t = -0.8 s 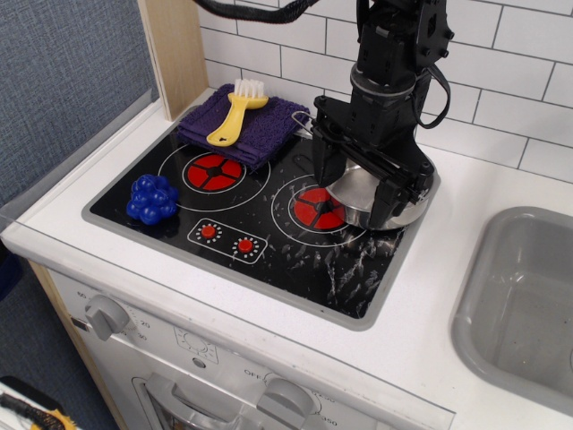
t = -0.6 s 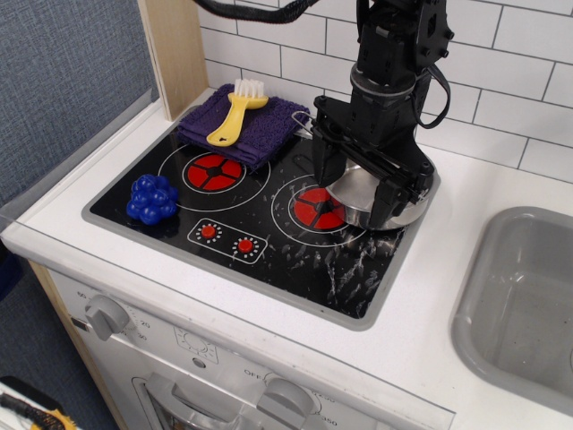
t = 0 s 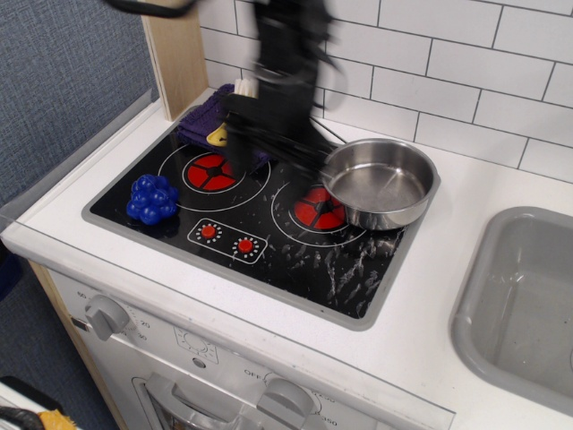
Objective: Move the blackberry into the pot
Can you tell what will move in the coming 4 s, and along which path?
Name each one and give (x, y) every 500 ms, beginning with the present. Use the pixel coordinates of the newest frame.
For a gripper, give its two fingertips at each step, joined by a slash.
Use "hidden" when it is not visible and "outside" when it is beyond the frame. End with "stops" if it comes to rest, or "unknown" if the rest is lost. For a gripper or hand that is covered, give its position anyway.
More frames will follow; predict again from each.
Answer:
blue toy blackberry: (152, 199) (152, 199) (151, 198) (151, 197) (241, 172) (351, 150) (375, 167) (381, 185) (382, 189)
black robot gripper: (238, 172)/(294, 203) (130, 167)/(183, 195) (126, 181)/(178, 206) (123, 196)/(174, 217) (214, 170)/(263, 197) (323, 144)/(370, 178) (347, 160)/(393, 195) (352, 168)/(401, 204) (316, 153)/(373, 183)

